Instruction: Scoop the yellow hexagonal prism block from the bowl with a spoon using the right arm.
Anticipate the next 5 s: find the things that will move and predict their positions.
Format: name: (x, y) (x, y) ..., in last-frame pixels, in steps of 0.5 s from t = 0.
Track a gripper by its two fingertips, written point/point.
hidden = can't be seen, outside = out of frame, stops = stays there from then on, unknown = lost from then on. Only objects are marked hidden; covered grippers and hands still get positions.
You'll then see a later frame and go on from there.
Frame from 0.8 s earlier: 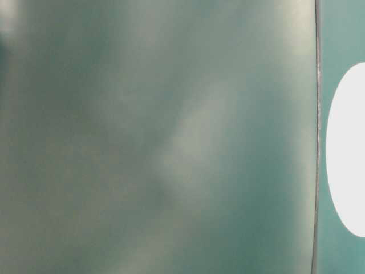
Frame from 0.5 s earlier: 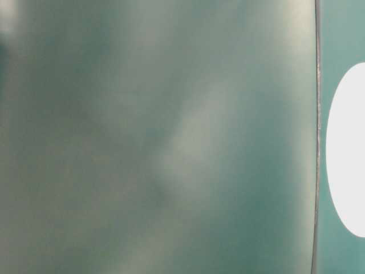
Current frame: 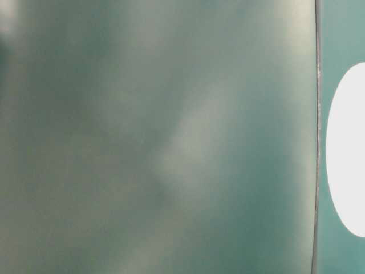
red plastic spoon: hidden hidden hidden hidden hidden hidden hidden hidden (333, 26) (328, 42) (331, 55)
robot's right gripper: outside outside outside outside outside outside outside outside outside outside/(282, 11) (298, 34)/(292, 44)

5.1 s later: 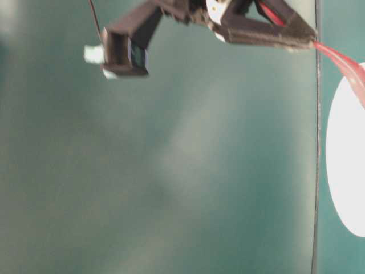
red plastic spoon: (334, 55) (335, 71) (338, 80) (345, 90) (352, 100) (355, 111) (354, 124) (347, 143) (307, 148) (266, 153) (180, 133)
yellow hexagonal prism block: hidden hidden hidden hidden hidden hidden hidden hidden hidden (276, 205) (183, 174)
robot's right gripper: (308, 36)/(302, 47) (320, 54)/(315, 63) (322, 64)/(318, 72) (340, 68)/(333, 76) (343, 85)/(335, 91) (342, 104)/(332, 107) (339, 118)/(330, 119) (329, 138)/(320, 138) (306, 143)/(299, 143) (240, 133)/(239, 135) (149, 106)/(154, 108)

